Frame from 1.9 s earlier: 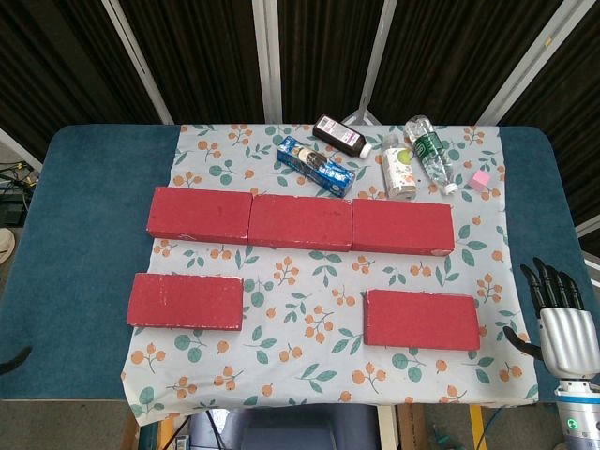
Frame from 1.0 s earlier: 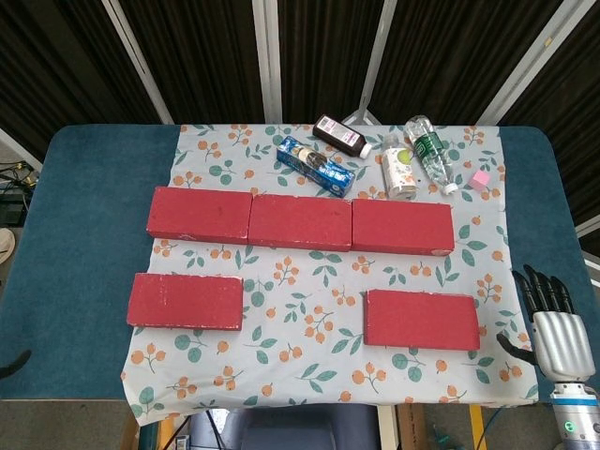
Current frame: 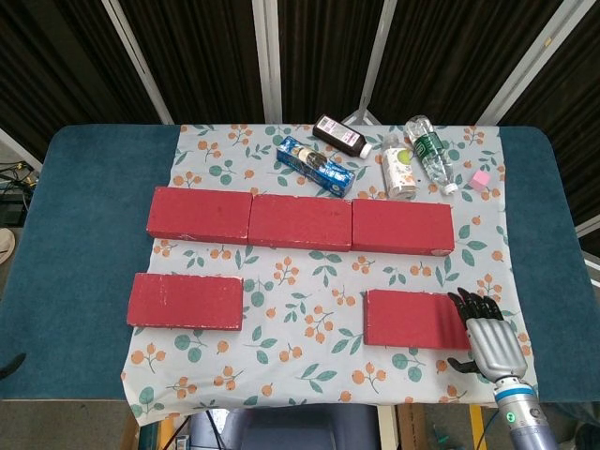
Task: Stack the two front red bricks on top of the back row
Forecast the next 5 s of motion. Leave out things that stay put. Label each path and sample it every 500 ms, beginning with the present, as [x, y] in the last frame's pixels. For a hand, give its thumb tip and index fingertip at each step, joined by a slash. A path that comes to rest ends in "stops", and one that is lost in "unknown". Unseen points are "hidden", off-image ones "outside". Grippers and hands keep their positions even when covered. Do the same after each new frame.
red brick: [422, 320] [422, 320] [421, 319] [421, 318] [422, 318] [424, 312] [422, 263] [378, 211] [351, 209] [345, 214] [345, 215]
left robot hand: [24, 354]/[0, 292] [26, 353]/[0, 291] [26, 352]/[0, 290] [28, 351]/[0, 289] [30, 351]/[0, 289] [30, 351]/[0, 289] [27, 347]/[0, 285] [19, 342]/[0, 280] [18, 340]/[0, 278] [12, 340]/[0, 278] [12, 340]/[0, 278]
right robot hand: [448, 359]/[448, 293] [432, 354]/[428, 291] [418, 350]/[410, 287] [412, 348]/[402, 285] [412, 347]/[403, 284] [415, 341]/[405, 280] [411, 294]/[405, 230] [368, 241]/[362, 178] [342, 236]/[335, 178] [337, 239]/[327, 183] [337, 241]/[328, 184]

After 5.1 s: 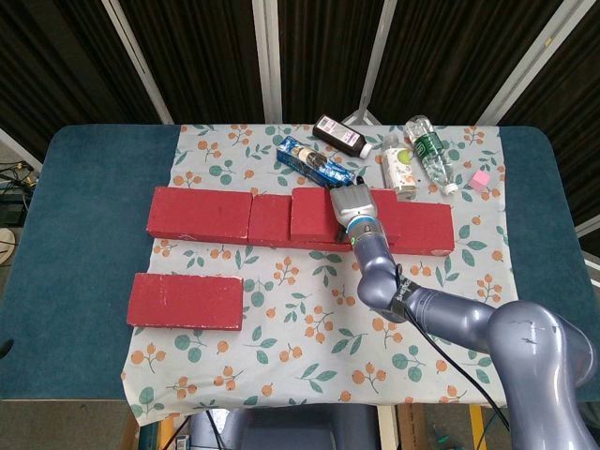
left robot hand: [12, 340]/[0, 278] [13, 340]/[0, 278] [14, 341]/[0, 279] [13, 341]/[0, 279] [13, 341]/[0, 279] [13, 341]/[0, 279] [15, 339]/[0, 277] [22, 341]/[0, 279] [38, 340]/[19, 275] [63, 329]/[67, 259] [125, 315]/[137, 249]
right robot hand: [337, 242]/[328, 185] [339, 242]/[330, 186] [339, 242]/[330, 186] [341, 242]/[330, 184] [340, 242]/[330, 184] [340, 240]/[331, 180] [359, 247]/[351, 180] [422, 278]/[424, 208] [478, 311]/[495, 245] [495, 320]/[517, 255] [492, 322]/[513, 257]

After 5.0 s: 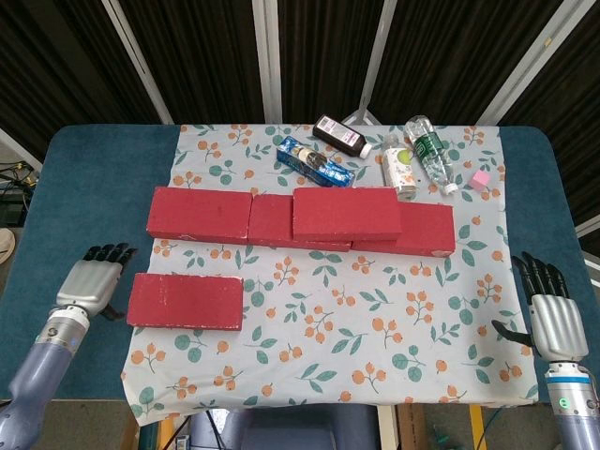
red brick: [186, 301] [186, 301] [186, 301] [186, 301] [187, 293] [194, 263] [204, 221] [218, 204] [228, 206] [236, 209] [244, 209]
left robot hand: [125, 315]/[137, 249] [161, 327]/[180, 265] [172, 330]/[191, 270] [178, 330]/[200, 271] [182, 320]/[203, 262] [188, 290]/[209, 233] [198, 247]/[220, 190] [211, 227]/[234, 173] [220, 230]/[245, 179] [228, 233]/[252, 181] [235, 233]/[261, 181]
right robot hand: [492, 322]/[513, 257] [491, 321]/[513, 256] [492, 319]/[515, 254] [494, 319]/[518, 254] [495, 318]/[520, 254] [499, 315]/[525, 251] [509, 309]/[537, 247] [515, 304]/[545, 243] [518, 303]/[549, 241] [520, 304]/[552, 241] [523, 304]/[556, 241]

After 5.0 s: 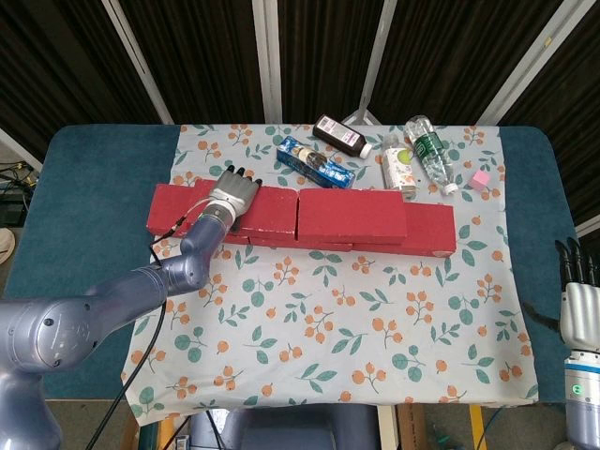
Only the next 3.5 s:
left robot hand: [235, 233]/[261, 181] [240, 234]/[264, 183] [241, 232]/[265, 180] [241, 232]/[265, 179] [240, 232]/[265, 179] [238, 232]/[264, 179] [232, 224]/[256, 168] [193, 236]/[217, 173]

